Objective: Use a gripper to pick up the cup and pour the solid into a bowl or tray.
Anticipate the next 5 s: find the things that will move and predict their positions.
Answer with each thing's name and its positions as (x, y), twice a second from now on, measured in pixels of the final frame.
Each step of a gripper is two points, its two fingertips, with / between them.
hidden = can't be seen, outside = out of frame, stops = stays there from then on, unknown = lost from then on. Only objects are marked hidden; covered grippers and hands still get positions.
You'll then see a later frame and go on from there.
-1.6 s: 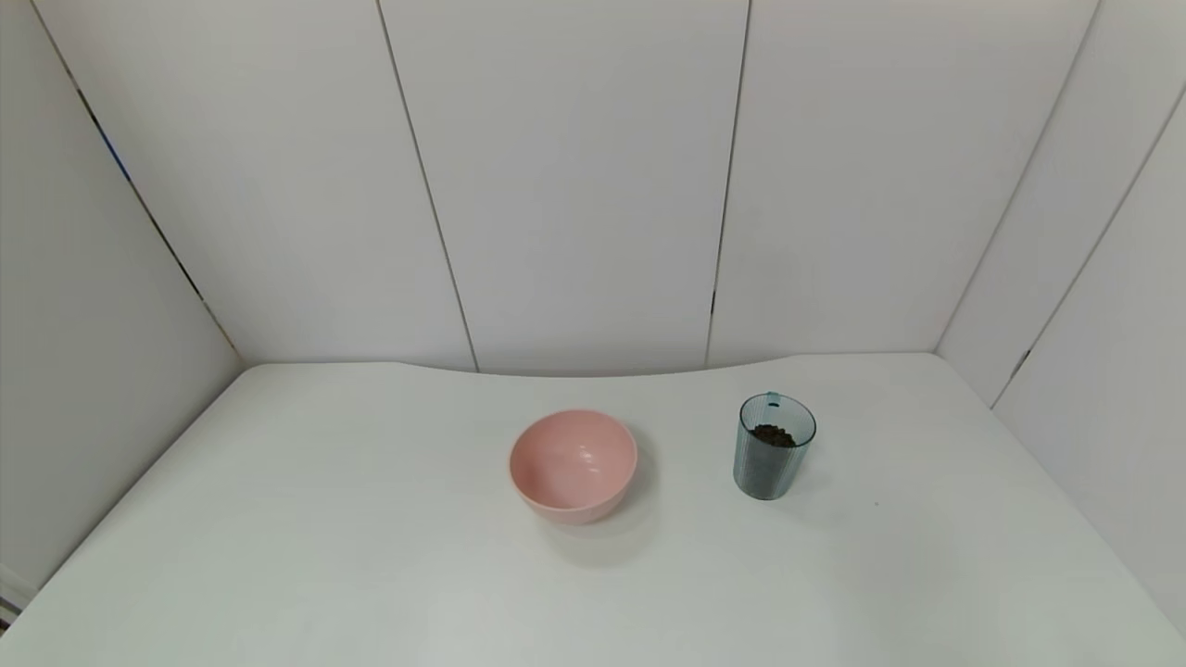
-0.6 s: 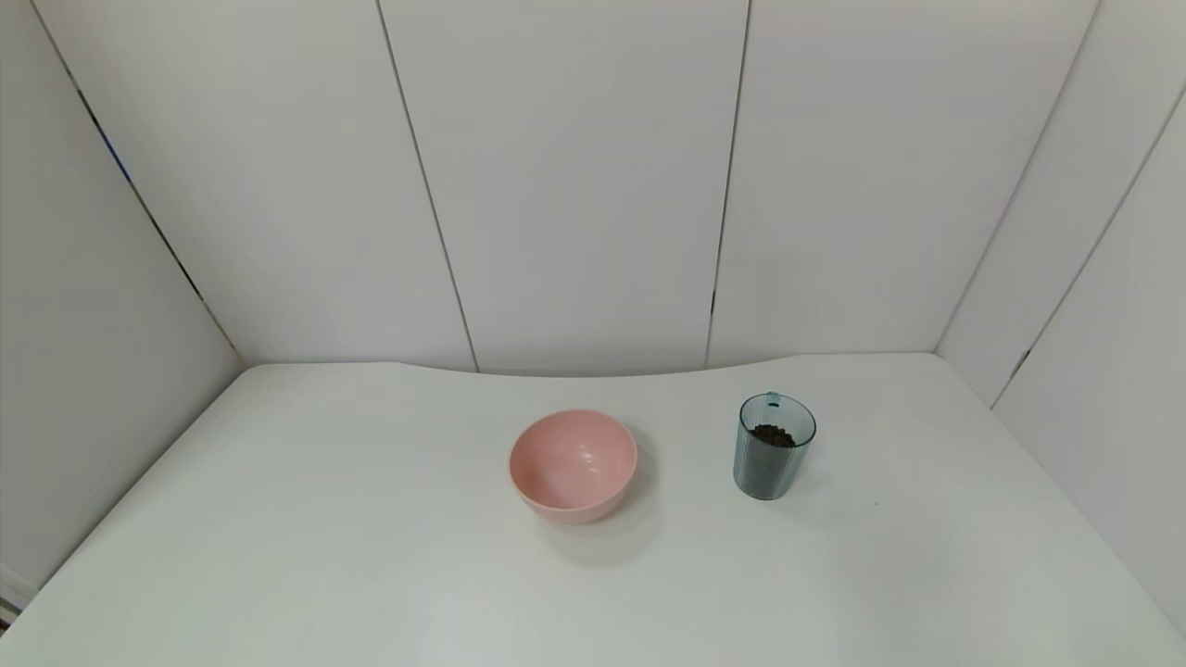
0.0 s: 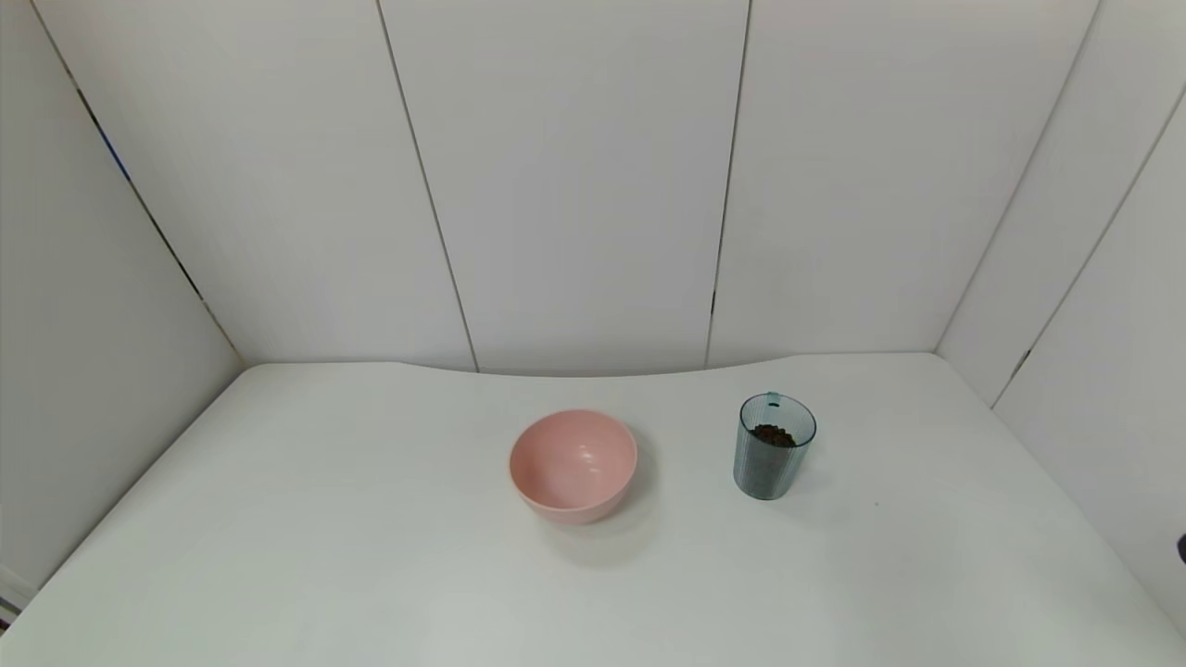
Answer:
robot's right gripper: (1181, 544)/outside (993, 466)/(1095, 434) (854, 474)/(944, 444) (795, 493)/(876, 465) (758, 529)/(831, 497) (742, 500)/(814, 474) (734, 477)/(804, 455) (740, 454)/(808, 436) (738, 449)/(806, 431) (741, 449)/(794, 435) (741, 445)/(794, 431)

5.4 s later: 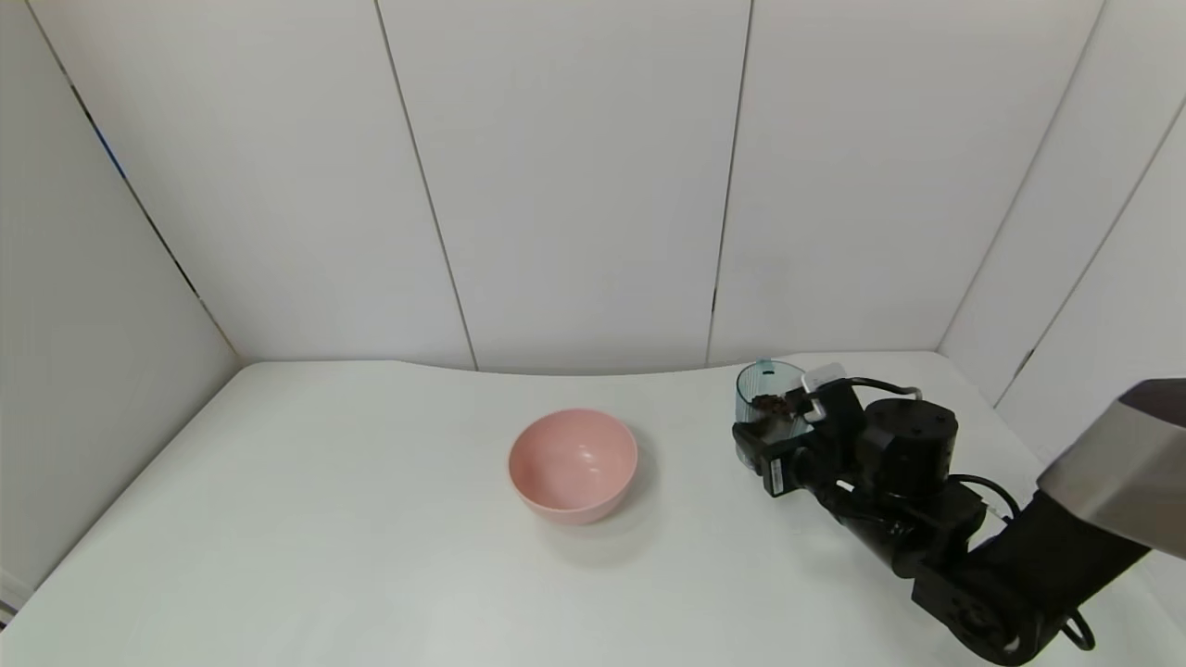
translucent blue cup: (769, 415) (756, 379) (732, 369) (712, 378) (693, 392) (680, 383) (670, 384) (666, 382) (660, 386) (654, 389) (646, 393)
dark coffee beans: (767, 428) (758, 394) (738, 385) (721, 393) (704, 405) (693, 396) (684, 398) (676, 397) (666, 402) (655, 407) (644, 412)
robot's right gripper: (742, 432)/(796, 413) (728, 409)/(785, 374) (707, 409)/(761, 365) (693, 419)/(742, 369) (688, 429)/(725, 375) (676, 419)/(705, 362) (677, 413)/(697, 356) (672, 411)/(684, 354) (663, 421)/(669, 364) (657, 418)/(656, 362) (654, 422)/(648, 367)

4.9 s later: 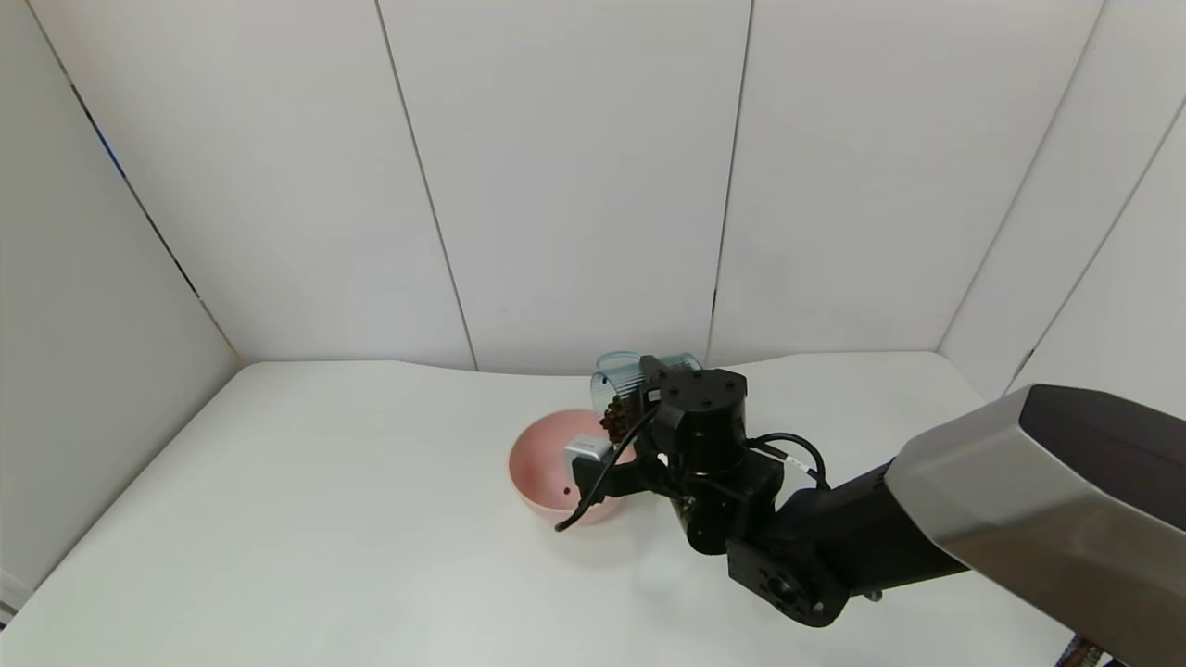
translucent blue cup: (647, 393) (645, 391) (643, 389) (643, 389) (644, 387) (647, 383) (649, 387) (654, 388) (669, 383) (708, 380) (741, 385)
dark coffee beans: (645, 411) (640, 414) (623, 430) (614, 441) (606, 453) (597, 464) (588, 475) (583, 482) stops
robot's right gripper: (654, 422)/(648, 366) (654, 421)/(643, 367) (654, 419)/(641, 365) (654, 419)/(641, 365) (654, 418)/(641, 365) (655, 409)/(647, 355) (649, 418)/(657, 362) (649, 424)/(670, 371) (665, 414)/(702, 368) (693, 406)/(747, 373) (720, 406)/(782, 386)

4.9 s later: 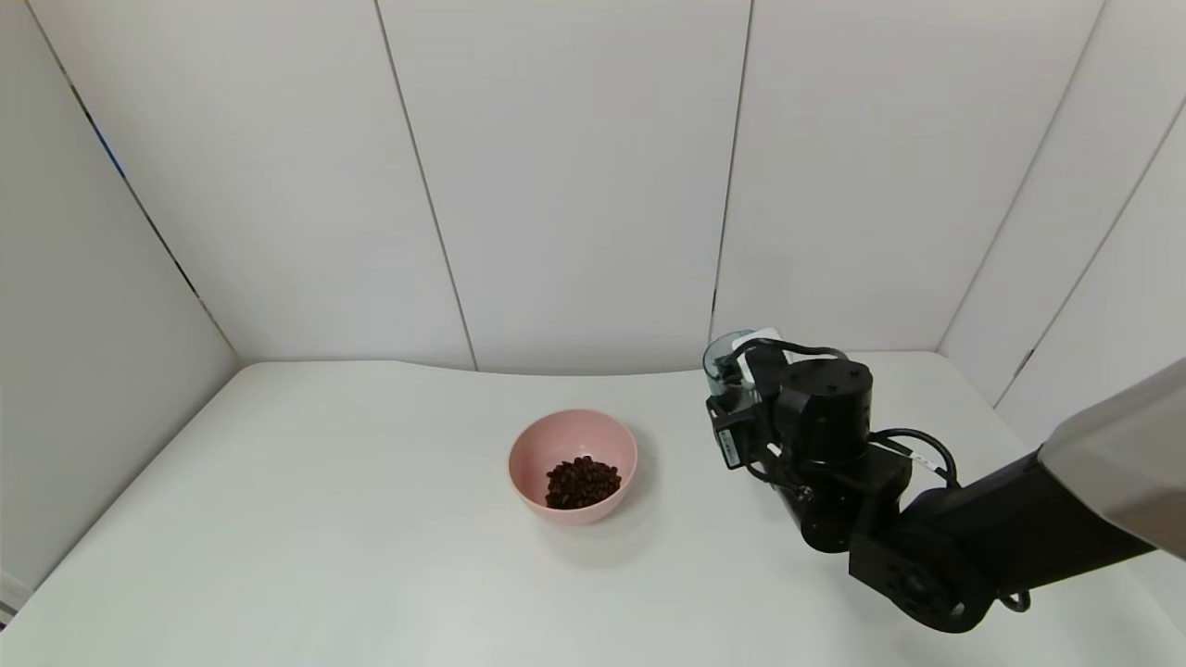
translucent blue cup: (739, 382) (752, 407) (764, 432) (768, 441) (770, 447) (773, 454) stops
robot's right gripper: (717, 405)/(777, 383) (745, 418)/(807, 403) (745, 448)/(804, 432) (745, 465)/(803, 449) (746, 470)/(804, 453) (742, 472)/(809, 452) (740, 470)/(812, 448) (745, 478)/(820, 455) (757, 490)/(837, 466) (781, 485)/(867, 459) (818, 484)/(914, 456)

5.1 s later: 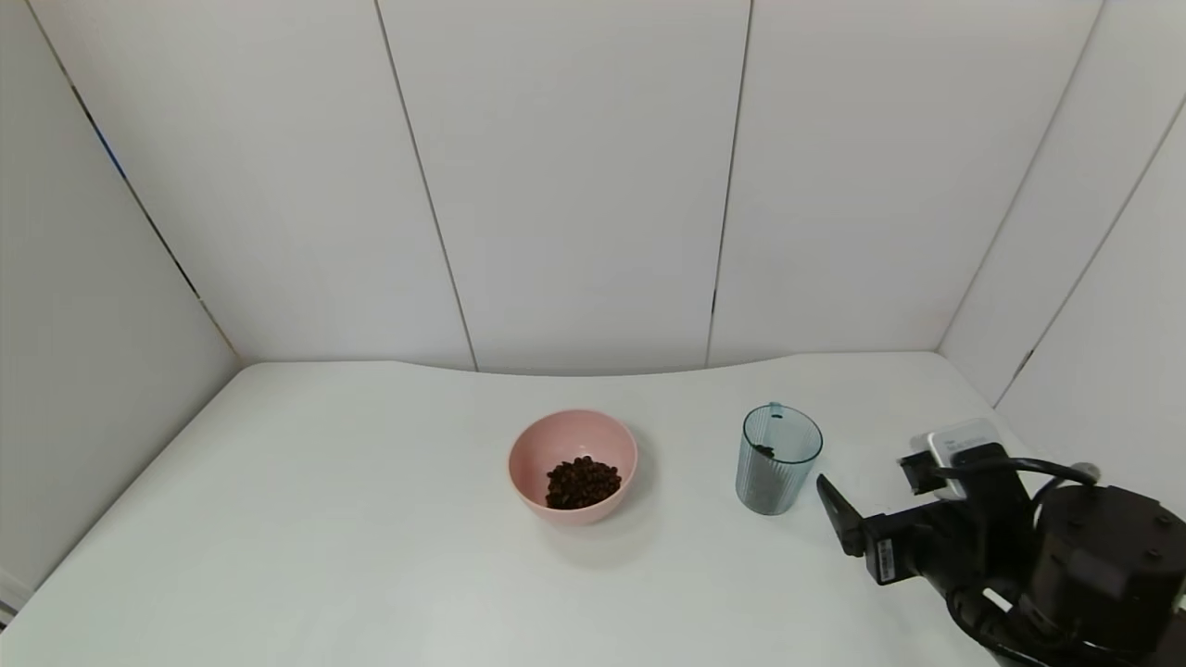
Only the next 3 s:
robot's right gripper: (825, 486)/(923, 457) (897, 487)/(1010, 458) (1017, 483)/(1149, 463) (1179, 524)/outside outside outside outside

